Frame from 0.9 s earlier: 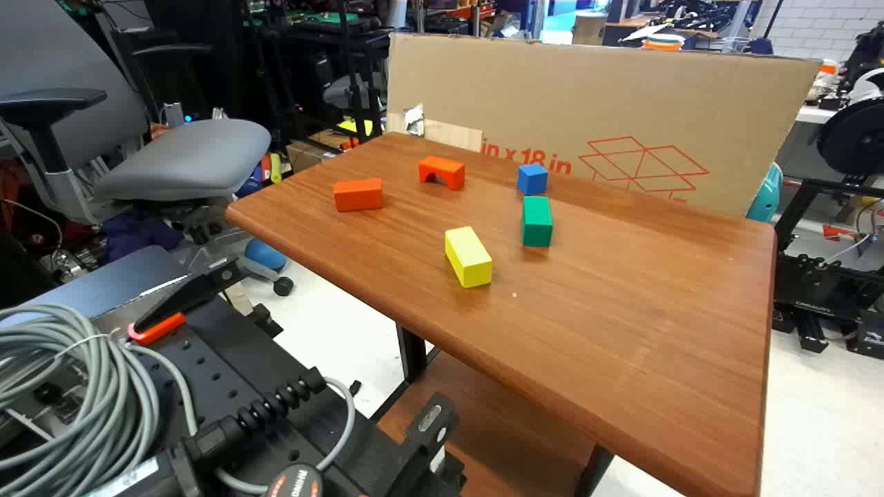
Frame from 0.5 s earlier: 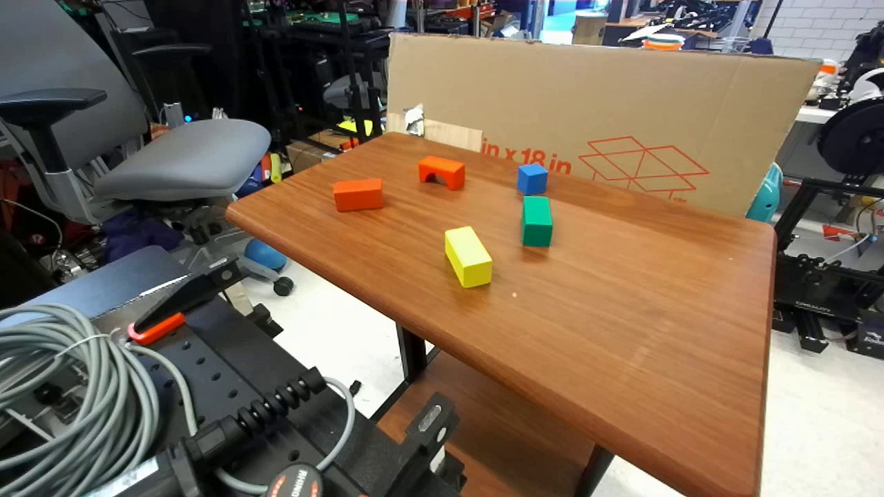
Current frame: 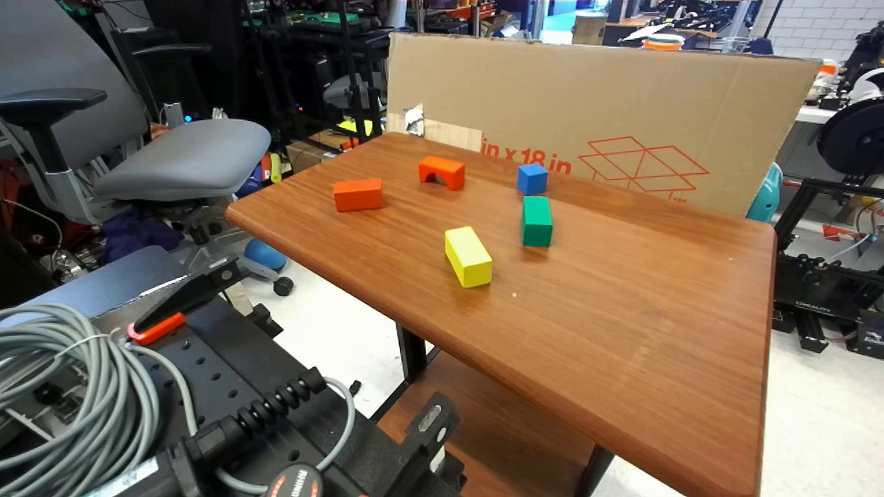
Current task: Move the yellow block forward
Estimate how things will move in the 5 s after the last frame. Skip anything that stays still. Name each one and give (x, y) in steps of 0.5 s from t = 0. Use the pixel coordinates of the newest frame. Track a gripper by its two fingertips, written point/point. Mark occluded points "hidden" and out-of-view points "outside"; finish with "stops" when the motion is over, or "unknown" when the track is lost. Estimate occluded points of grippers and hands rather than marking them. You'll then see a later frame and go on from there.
gripper: outside outside outside (288, 91)/(251, 73) (399, 183)/(360, 152) (429, 221)/(393, 187) (450, 251)/(418, 216) (467, 259)/(436, 225) (479, 266)/(448, 232) (477, 277)/(455, 251) (481, 265)/(459, 241)

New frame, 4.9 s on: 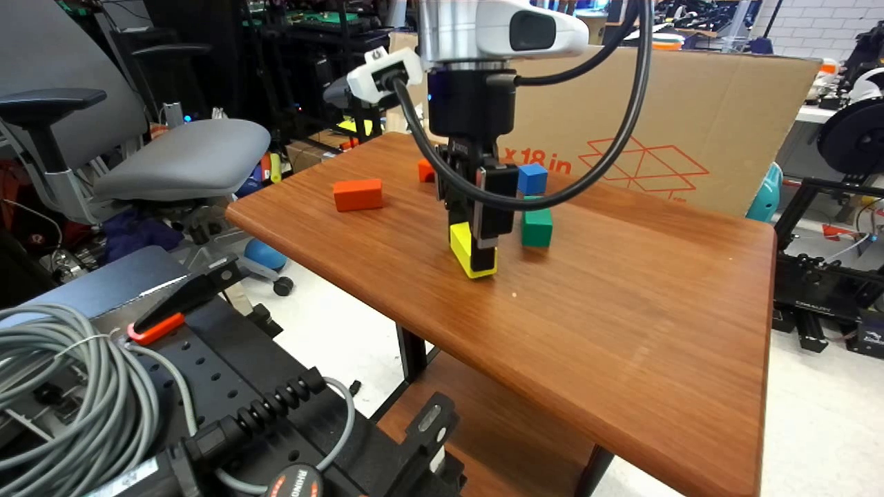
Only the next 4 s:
yellow block: (474, 248) (485, 203) (547, 195) (612, 190) (635, 229) stops
gripper: (481, 267)/(459, 244) (497, 221)/(465, 205) (582, 209)/(524, 195) (670, 189)/(597, 179) (670, 244)/(602, 230) (663, 249)/(600, 237) (674, 211)/(586, 200) (720, 129)/(596, 127) (709, 115)/(562, 116)

